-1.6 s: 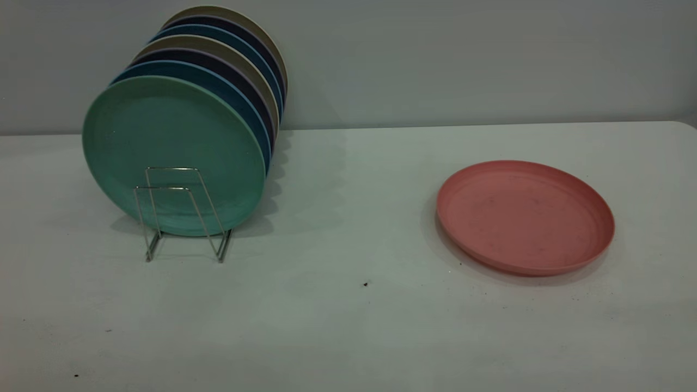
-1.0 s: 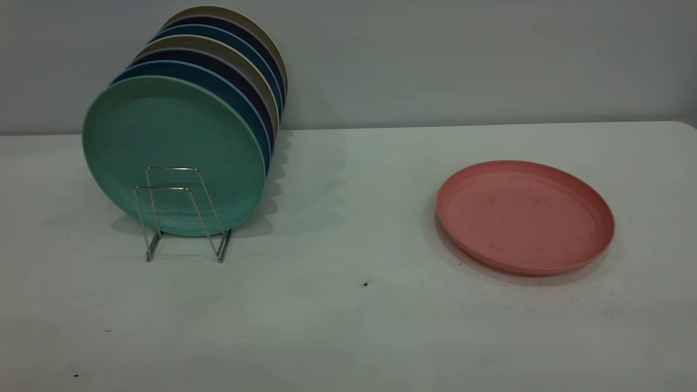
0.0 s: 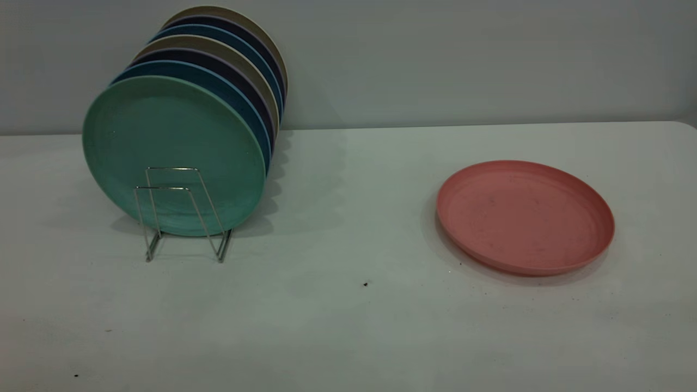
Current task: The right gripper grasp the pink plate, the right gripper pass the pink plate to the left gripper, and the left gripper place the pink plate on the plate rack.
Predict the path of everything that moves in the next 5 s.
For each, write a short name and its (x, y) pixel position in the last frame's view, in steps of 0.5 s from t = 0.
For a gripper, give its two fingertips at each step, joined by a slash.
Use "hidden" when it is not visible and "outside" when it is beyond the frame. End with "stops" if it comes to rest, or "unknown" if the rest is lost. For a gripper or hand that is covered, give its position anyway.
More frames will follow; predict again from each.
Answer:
pink plate: (525, 217) (525, 217) (525, 217) (525, 217) (525, 217) (525, 217) (518, 215) (494, 197) (466, 176) (435, 168) (428, 154)
robot's left gripper: outside outside outside (121, 63)/(152, 59) (296, 125)/(326, 120) (329, 149)/(360, 147) (331, 150)/(362, 147) (326, 138)/(358, 136) (331, 127)/(365, 119) (354, 132)/(372, 126) (359, 130)/(361, 130)
robot's right gripper: outside outside outside (596, 187)/(639, 195) (611, 193)/(642, 211) (599, 224)/(624, 245) (574, 226)/(591, 241) (563, 223)/(564, 223) (536, 189)/(536, 190) (505, 182)/(505, 182) (501, 124)/(509, 135)

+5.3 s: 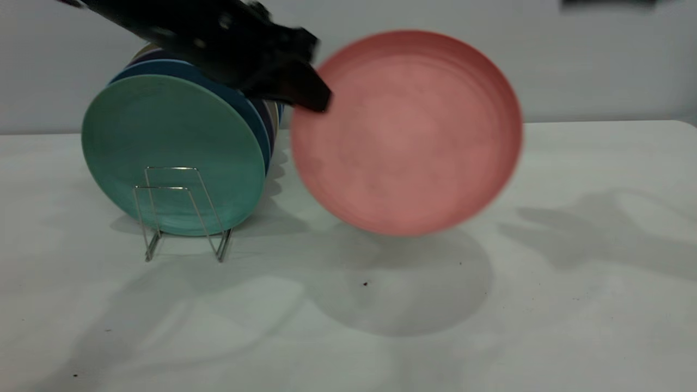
pink plate: (406, 133) (232, 72) (96, 58) (66, 63) (73, 73) (100, 86) (107, 83) (117, 107) (130, 132) (143, 157) (151, 170)
robot's left gripper: (324, 99)/(325, 99) outside outside outside outside outside outside (124, 18)/(123, 19) (140, 45)/(140, 47) (156, 82)/(156, 83) (160, 93)/(160, 95)

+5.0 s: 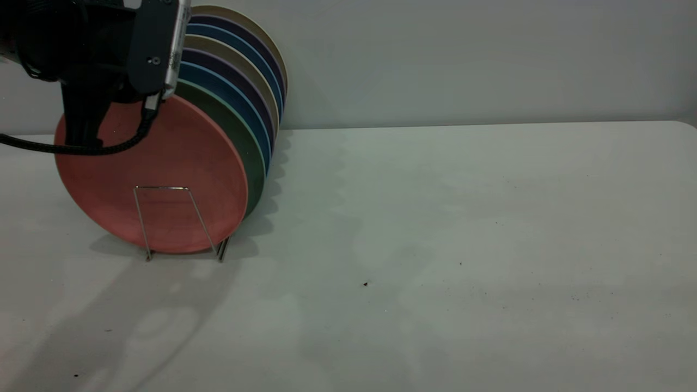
robot's left gripper: (160, 93)/(160, 95) (162, 98)/(161, 101) (164, 100)/(163, 106) (165, 82)/(163, 107) (165, 81)/(164, 108) (163, 82)/(165, 114) (156, 75)/(160, 108) (136, 64)/(143, 99) outside outside outside

